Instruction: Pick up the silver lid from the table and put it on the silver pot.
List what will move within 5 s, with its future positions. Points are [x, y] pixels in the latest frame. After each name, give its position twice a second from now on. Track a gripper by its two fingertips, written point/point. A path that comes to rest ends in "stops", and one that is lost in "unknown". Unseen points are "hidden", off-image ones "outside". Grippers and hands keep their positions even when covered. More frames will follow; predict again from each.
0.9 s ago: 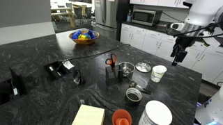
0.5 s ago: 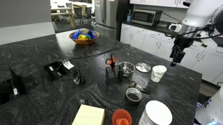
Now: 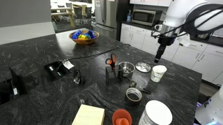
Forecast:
silver lid: [143, 67] [143, 67] [143, 67] [143, 67] [143, 67] [143, 67] [143, 67] [143, 67] [143, 67] [143, 64] [140, 57]
gripper: [159, 56]/[156, 62] [153, 56]/[147, 60] [153, 56]/[146, 60] [152, 59]/[145, 63] [151, 64]/[144, 68] [149, 63]/[142, 68] [148, 63]/[141, 68] [146, 65]/[141, 68] [143, 66]/[142, 67] [143, 64]/[143, 65] [141, 54]/[141, 55]

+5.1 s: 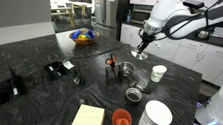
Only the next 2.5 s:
silver lid: [139, 54] [133, 59] [127, 64] [127, 66] stops
gripper: [139, 53]/[139, 53] [132, 59]/[132, 59] [127, 63]/[127, 63] [127, 65]/[126, 66] [127, 63]/[125, 66] [132, 52]/[127, 57]

